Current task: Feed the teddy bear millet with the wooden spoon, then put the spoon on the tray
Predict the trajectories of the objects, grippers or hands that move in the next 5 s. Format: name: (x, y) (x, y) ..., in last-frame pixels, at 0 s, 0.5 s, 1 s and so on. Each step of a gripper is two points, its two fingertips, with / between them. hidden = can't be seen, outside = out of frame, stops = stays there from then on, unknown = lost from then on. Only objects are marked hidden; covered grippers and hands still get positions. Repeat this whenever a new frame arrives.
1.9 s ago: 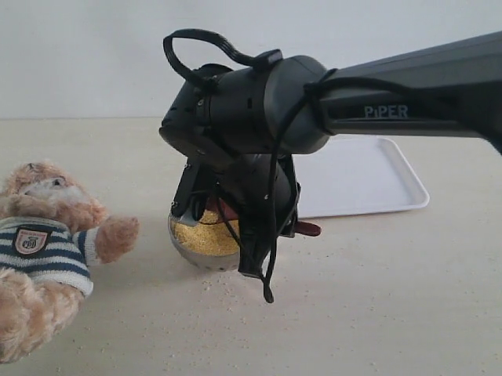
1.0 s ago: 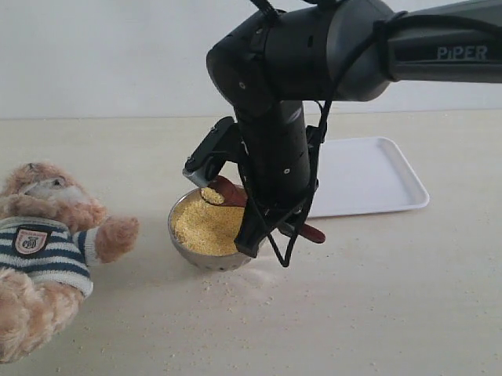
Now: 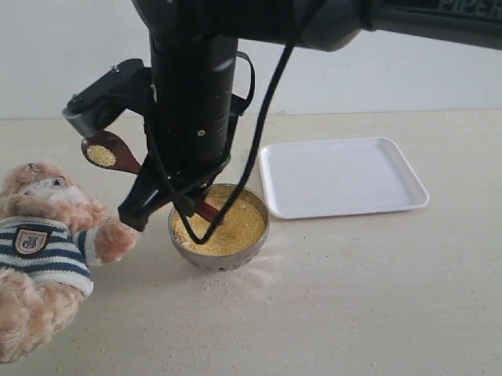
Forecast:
dark wooden spoon: (145, 174) (94, 190) (93, 196) (79, 201) (76, 198) (84, 194) hidden hidden hidden hidden (149, 90)
robot's right gripper: (187, 217)/(197, 205) (131, 229)/(142, 217) (140, 221)/(148, 209) (119, 225)/(126, 211) (115, 225)/(121, 211) (128, 208)/(133, 194) (140, 207)/(144, 193) (126, 189)/(129, 175) (122, 185)/(125, 171) (119, 127)/(124, 112) (193, 126)/(201, 113)

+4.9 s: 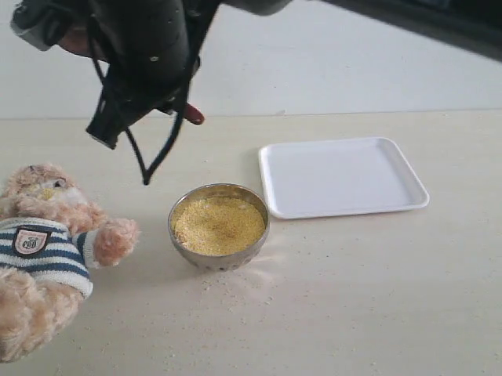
dark wooden spoon: (124, 70) (232, 146) (256, 145) (259, 171) (260, 179) hidden hidden hidden hidden (251, 222) (256, 226)
robot's right gripper: (167, 111)/(176, 98) (275, 181)/(280, 167) (292, 163)/(295, 149) (294, 185)/(293, 171) (303, 198)/(302, 184) (317, 193)/(314, 180) (314, 206)/(310, 193) (305, 222)/(301, 209) (304, 225)/(300, 212) (285, 228)/(283, 215) (279, 236)/(277, 223)

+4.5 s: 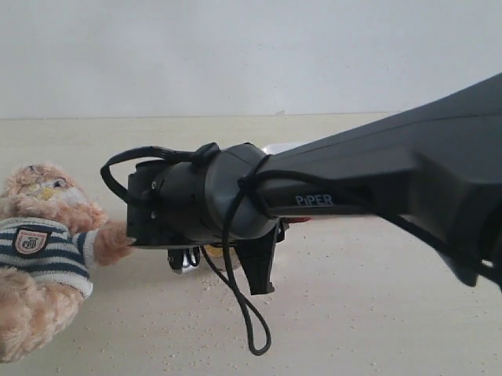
dark wooden spoon: (251, 222) (256, 226) (259, 231) (260, 227) (263, 217) (260, 216) (211, 199) (134, 178) (98, 196) (93, 188) hidden
robot's right gripper: (285, 228)/(283, 215) (279, 236)/(277, 223) (296, 245)/(295, 232) (297, 235)/(295, 222) (305, 237)/(305, 224) (297, 237)/(299, 224) (270, 255)/(272, 240) (132, 200)/(140, 187) (136, 223)/(143, 212) (133, 204)/(138, 192) (115, 180)/(118, 166)

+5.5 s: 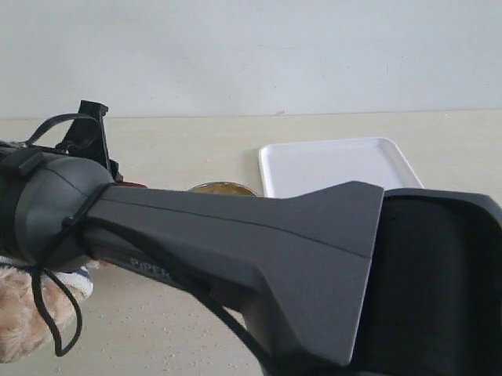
dark wooden spoon: (86, 184) hidden hidden (135, 9) (362, 51) (367, 137) (326, 124) (347, 148) (344, 161) (338, 170) (333, 168)
robot's right gripper: (116, 192)/(118, 178) (117, 170)/(121, 155) (116, 115)/(128, 102) (128, 33)/(146, 20) (374, 114)/(391, 105) (368, 182)/(381, 179) (328, 166)/(339, 164) (352, 187)/(363, 186) (346, 187)/(356, 186) (337, 185)/(363, 183) (374, 168)/(376, 168)

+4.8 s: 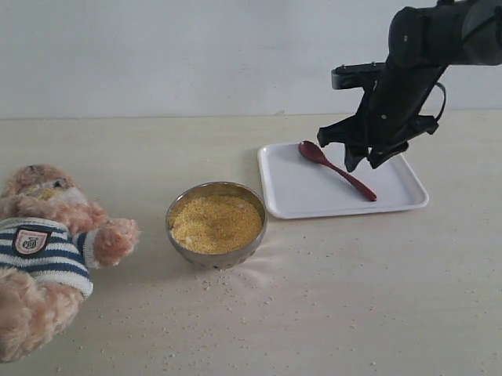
robot's right gripper: (346, 170)/(371, 166) (442, 163)/(444, 163) outside outside outside outside outside outside outside stops

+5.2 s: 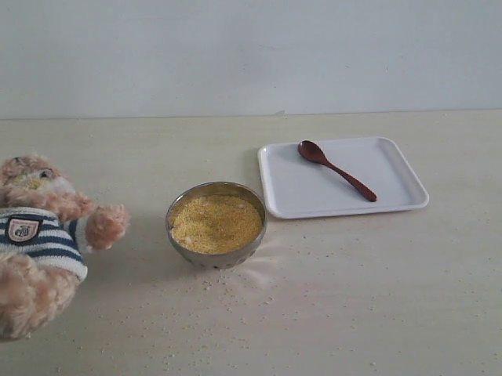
teddy bear in striped sweater: (37, 244) (37, 217) (67, 252) (75, 250) (77, 249) (76, 248) (68, 247) (63, 246) stops
robot's left gripper: (11, 286)/(24, 276) (17, 256)/(29, 245) (63, 278)/(73, 267) (69, 283)/(89, 260) (62, 278)/(89, 248) (55, 269)/(89, 237) (30, 289)/(79, 253) outside/(38, 241) outside/(2, 193) outside outside

